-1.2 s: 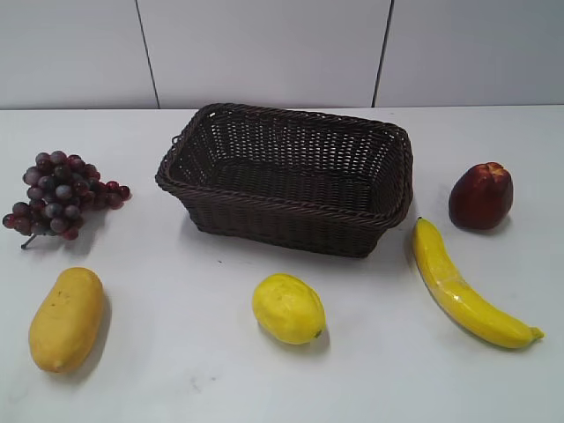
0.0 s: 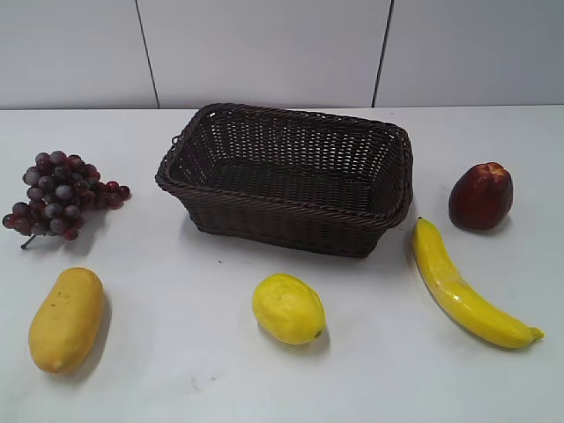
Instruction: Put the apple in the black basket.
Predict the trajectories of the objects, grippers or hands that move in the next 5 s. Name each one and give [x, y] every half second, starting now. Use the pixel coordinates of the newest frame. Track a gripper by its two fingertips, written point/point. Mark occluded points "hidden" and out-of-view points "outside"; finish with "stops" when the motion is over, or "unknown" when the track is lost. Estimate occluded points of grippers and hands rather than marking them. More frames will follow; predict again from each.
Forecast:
dark red apple: [481, 196] [481, 196] [481, 196] [485, 190] [489, 185] [459, 116] [364, 100] [301, 155] [298, 162] [295, 170] [294, 172]
robot's right gripper: outside outside [539, 162]/outside [471, 177]/[525, 176] [463, 197]/[508, 196] [471, 127]/[519, 121] [318, 79]/[363, 63] [277, 195]/[313, 177] [267, 172]/[307, 153] [326, 20]/outside [454, 69]/[516, 39]

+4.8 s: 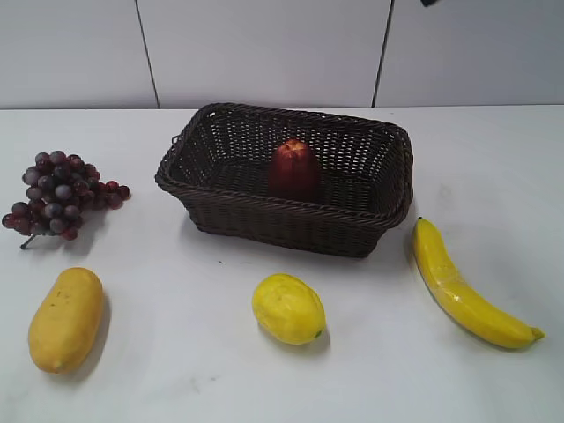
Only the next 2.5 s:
robot's right gripper: outside [545, 180]/outside outside outside outside outside

